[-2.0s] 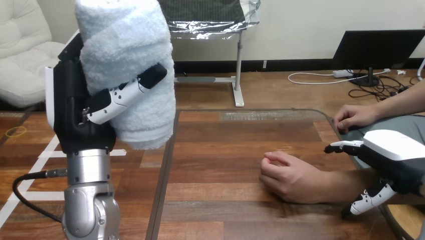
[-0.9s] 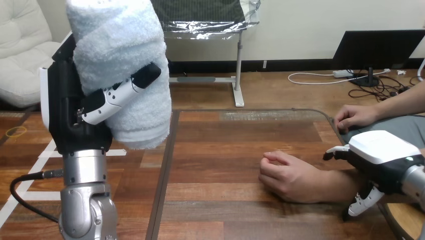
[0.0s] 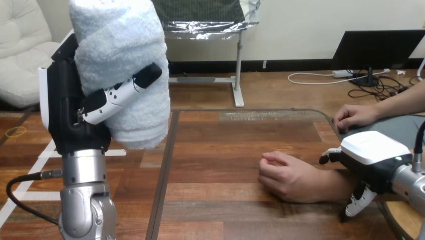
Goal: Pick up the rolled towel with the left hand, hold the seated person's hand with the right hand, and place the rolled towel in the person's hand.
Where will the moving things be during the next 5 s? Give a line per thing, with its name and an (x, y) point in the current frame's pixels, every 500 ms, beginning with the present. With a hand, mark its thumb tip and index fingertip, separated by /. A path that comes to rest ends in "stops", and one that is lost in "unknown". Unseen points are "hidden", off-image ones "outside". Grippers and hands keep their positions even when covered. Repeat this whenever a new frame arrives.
rolled light blue towel: (123, 70) (122, 69) (119, 68) (119, 68) (118, 68) (117, 68) (115, 67) (112, 66) (109, 66) stops
left robot hand: (158, 69)/(153, 46) (157, 68)/(153, 46) (155, 67)/(150, 45) (155, 67)/(150, 45) (153, 66)/(149, 44) (153, 66)/(148, 44) (151, 65)/(147, 44) (148, 64)/(145, 43) (145, 63)/(143, 42) stops
right robot hand: (341, 219)/(321, 162) (341, 217)/(322, 163) (341, 217)/(323, 165) (341, 215)/(324, 166) (341, 215)/(325, 167) (340, 215)/(325, 167) (341, 216)/(326, 168) (342, 218)/(327, 168) (344, 219)/(329, 168) stops
human hand on the right: (339, 126)/(337, 131) (339, 126)/(337, 131) (339, 127)/(337, 131) (339, 127)/(337, 131) (339, 127)/(337, 131) (341, 128)/(337, 131) (356, 129)/(349, 133) (381, 129)/(369, 135) (406, 129)/(389, 137) (415, 135)/(401, 143) (417, 137)/(405, 146)

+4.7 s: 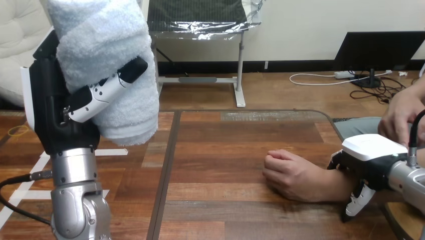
human hand on the right: (417, 138)/(404, 147) (418, 137)/(405, 146) (418, 135)/(406, 146) (419, 134)/(408, 146) (421, 138)/(415, 149) (421, 138)/(415, 149) (419, 134)/(408, 145) (417, 132)/(406, 145) stops

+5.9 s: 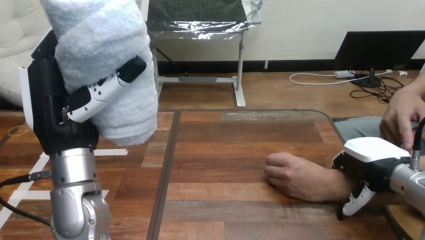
human hand on the right: (419, 135)/(408, 149) (419, 137)/(409, 151) (419, 140)/(409, 154) (416, 143)/(406, 152) (412, 145)/(402, 151) (414, 143)/(406, 152) (416, 141)/(405, 152) (416, 141)/(405, 152) (416, 141)/(405, 153) stops

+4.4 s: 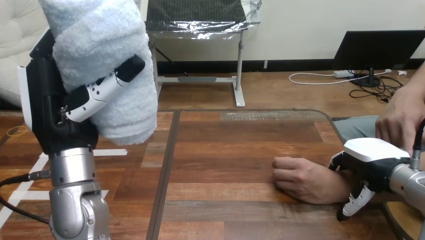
human hand on the right: (419, 142)/(410, 154) (419, 143)/(410, 154) (419, 143)/(411, 154) (418, 142)/(408, 155) (414, 140)/(402, 153) (410, 138)/(395, 149) (414, 140)/(400, 151) (416, 142)/(404, 153) (415, 144)/(401, 153) (410, 146)/(396, 150) (404, 148)/(390, 146)

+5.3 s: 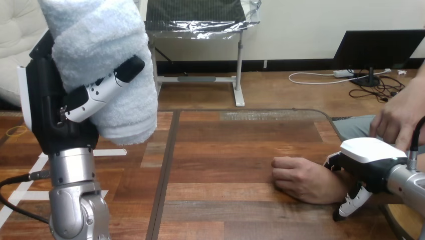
human hand on the right: (400, 149)/(386, 144) (394, 142)/(364, 128) (395, 123)/(373, 116) (414, 119)/(390, 125) (416, 131)/(397, 138) (417, 144)/(405, 152) (417, 143)/(406, 154) (418, 142)/(405, 155) (418, 143)/(406, 155) (415, 142)/(403, 154) (411, 140)/(398, 150)

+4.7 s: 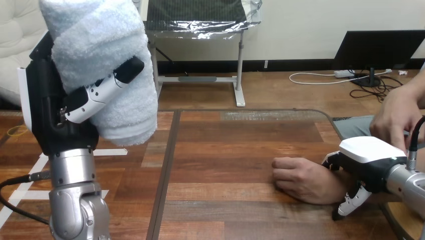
human hand on the right: (414, 141)/(400, 152) (410, 140)/(397, 149) (414, 140)/(401, 150) (418, 139)/(405, 152) (412, 142)/(400, 149) (407, 144)/(395, 147) (406, 147)/(391, 145) (408, 146)/(394, 146) (407, 147)/(394, 146) (404, 148)/(389, 146) (389, 145)/(369, 139)

